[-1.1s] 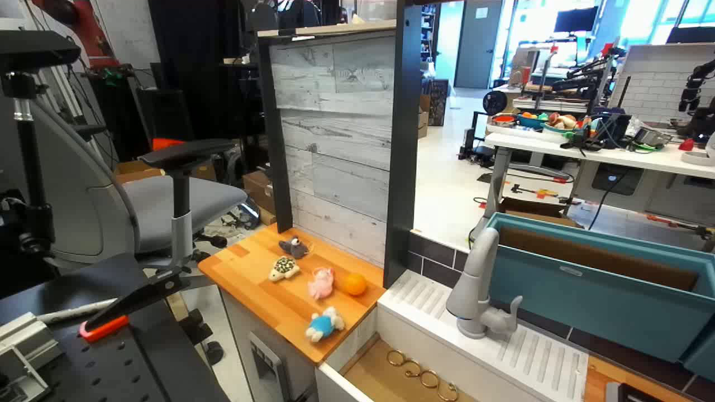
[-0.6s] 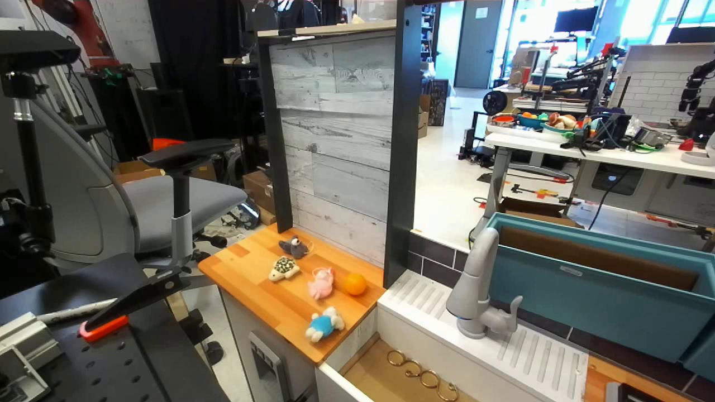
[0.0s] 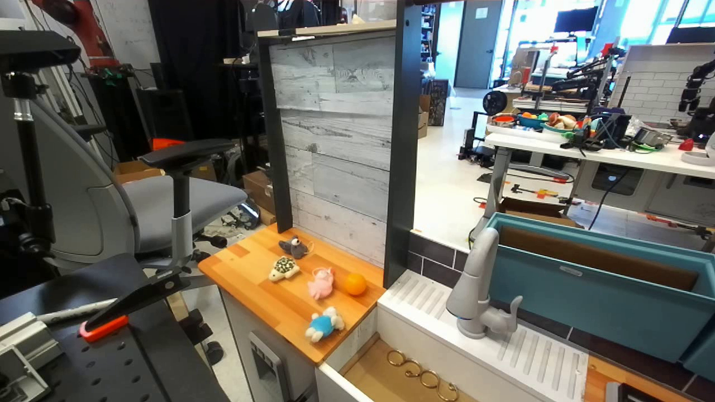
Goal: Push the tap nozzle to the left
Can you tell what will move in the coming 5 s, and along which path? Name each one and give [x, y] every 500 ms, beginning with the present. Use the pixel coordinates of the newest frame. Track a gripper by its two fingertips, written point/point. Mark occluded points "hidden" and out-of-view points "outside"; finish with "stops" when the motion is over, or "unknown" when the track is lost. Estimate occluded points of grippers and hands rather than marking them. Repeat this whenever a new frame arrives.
gray curved tap nozzle: [474, 277] [474, 277] [474, 277] [474, 277] [474, 277] [474, 277] [474, 277] [474, 277] [468, 275] [459, 269] [458, 269]
gripper: outside outside outside [424, 259]/[329, 215] outside/[388, 362] outside/[412, 350] [500, 319]/[437, 284] [477, 302]/[420, 275] [466, 299]/[410, 272] [402, 273]/[356, 250] [360, 285]/[317, 260]

